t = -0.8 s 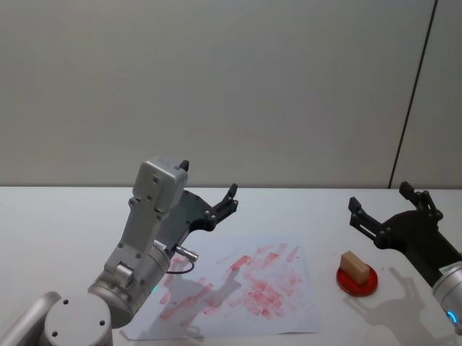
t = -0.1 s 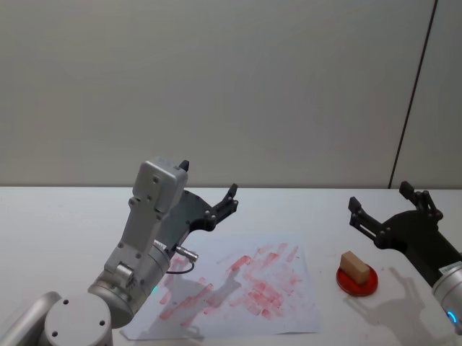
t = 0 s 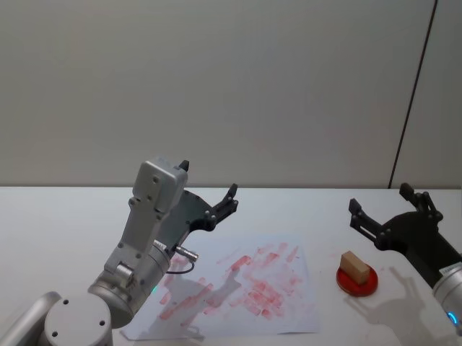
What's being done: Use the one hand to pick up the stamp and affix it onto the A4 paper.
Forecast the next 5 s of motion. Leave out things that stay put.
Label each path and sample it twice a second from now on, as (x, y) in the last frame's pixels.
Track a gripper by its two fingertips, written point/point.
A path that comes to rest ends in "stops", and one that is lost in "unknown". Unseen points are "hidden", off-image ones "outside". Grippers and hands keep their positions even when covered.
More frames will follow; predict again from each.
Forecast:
wooden block stamp: (354, 267) (354, 267) (354, 267) (354, 267) (354, 267) (345, 261) (333, 253) (315, 263) (302, 285) (301, 301) (302, 306)
robot's right gripper: (355, 205)/(402, 189) (353, 228)/(397, 210) (350, 252)/(390, 232) (344, 265)/(382, 245) (343, 272)/(366, 260) (348, 269)/(356, 264) (337, 253)/(345, 248) (310, 266)/(318, 260) (298, 293)/(305, 286) (300, 310)/(307, 303) (301, 315)/(307, 307)

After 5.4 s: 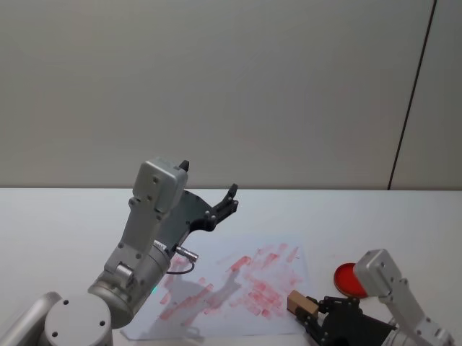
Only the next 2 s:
wooden block stamp: (302, 306) (324, 273) (343, 249) (353, 262) (361, 272)
robot's right gripper: (301, 313)/(307, 305) (316, 264)/(324, 258) (344, 255)/(352, 249) (359, 269)/(367, 264) (354, 270)/(374, 257)

